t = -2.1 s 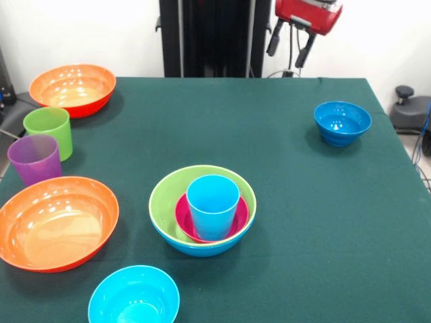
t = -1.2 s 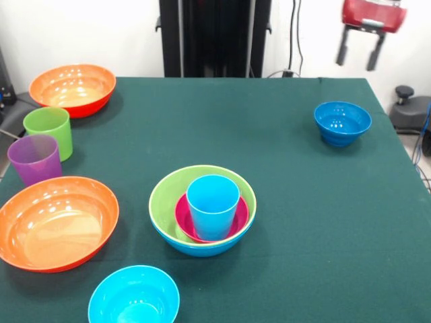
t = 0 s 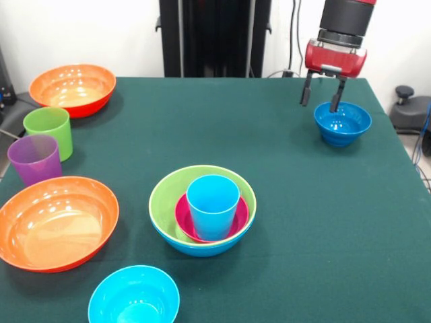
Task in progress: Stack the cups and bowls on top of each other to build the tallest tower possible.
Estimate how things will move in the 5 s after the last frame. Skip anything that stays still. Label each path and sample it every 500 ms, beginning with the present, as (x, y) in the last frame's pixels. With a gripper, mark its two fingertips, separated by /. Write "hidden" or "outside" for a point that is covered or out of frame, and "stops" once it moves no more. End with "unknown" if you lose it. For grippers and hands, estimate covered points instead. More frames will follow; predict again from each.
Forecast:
gripper: (331, 110)/(309, 104) (338, 108)/(316, 103) (338, 109)/(316, 104) (319, 119)/(299, 114) (318, 122)/(298, 117) (325, 120)/(304, 116) (335, 116)/(313, 112) (345, 111)/(322, 108) (358, 107)/(335, 104) (369, 103)/(347, 101) (364, 101)/(342, 99)

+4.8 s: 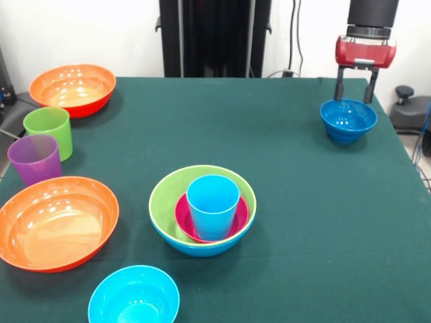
small dark blue bowl: (348, 120) (348, 120) (348, 120) (348, 120) (348, 120) (333, 111) (332, 108) (342, 110) (348, 114) (342, 115) (345, 120)
gripper: (366, 101)/(344, 99) (351, 103)/(329, 100) (340, 107)/(319, 103) (348, 107)/(326, 104) (335, 113)/(315, 110) (318, 119)/(299, 115) (315, 115)/(310, 114) (319, 114)/(316, 113) (323, 108)/(323, 108) (319, 102)/(319, 102) (326, 100)/(326, 100)

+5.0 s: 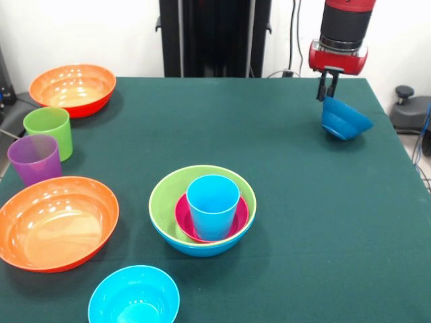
small dark blue bowl: (345, 120) (342, 106) (346, 93) (348, 95) (340, 99) (332, 102) (326, 109) (316, 129) (307, 149) (287, 153) (300, 115)
gripper: (326, 100)/(326, 100) (326, 83)/(326, 83) (330, 68)/(330, 68) (328, 73)/(328, 73) (322, 77)/(322, 77) (311, 76)/(311, 76) (305, 78)/(305, 78) (291, 105)/(291, 105) (274, 138)/(274, 138) (256, 139)/(256, 139) (267, 93)/(267, 93)

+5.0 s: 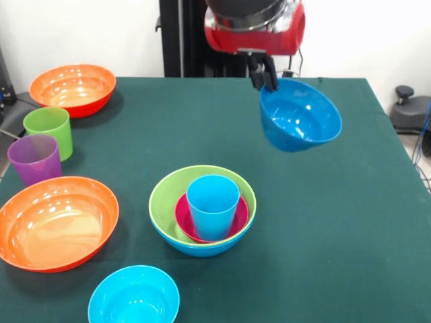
small dark blue bowl: (300, 115) (304, 113) (292, 126) (274, 137) (260, 143) (234, 152) (217, 156) (217, 157) (220, 156) stops
gripper: (266, 95)/(266, 95) (274, 83)/(274, 83) (261, 98)/(261, 98) (245, 108)/(245, 108) (227, 120)/(227, 120) (206, 128)/(206, 128) (189, 133)/(189, 133) (188, 134)/(188, 134) (193, 133)/(193, 133) stops

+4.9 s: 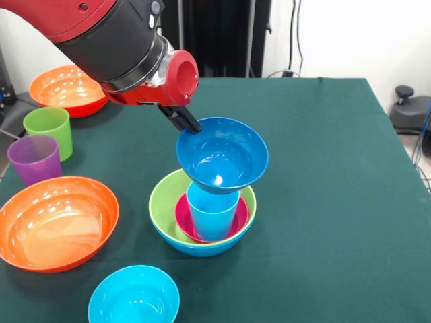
small dark blue bowl: (222, 155) (226, 155) (236, 263) (250, 305) (257, 304) stops
gripper: (194, 132)/(194, 132) (197, 132)/(197, 132) (209, 131)/(183, 129) (206, 126)/(179, 124) (207, 126)/(181, 125) (241, 173)/(211, 171) (286, 188)/(256, 189) (293, 145)/(265, 146) (294, 74)/(265, 76) (289, 85)/(261, 87) (276, 105)/(249, 108)

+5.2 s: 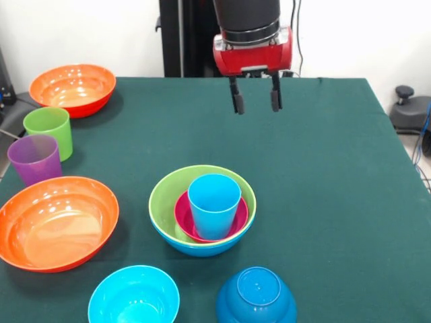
gripper: (275, 110)/(248, 112) (265, 142)/(238, 144) (198, 149)/(168, 150) (141, 124)/(107, 125) (153, 191)/(118, 191) (180, 236)/(148, 238) (160, 234)/(130, 235) (146, 232)/(116, 232) (128, 227)/(98, 226) (139, 222)/(110, 221) (147, 220)/(119, 220)

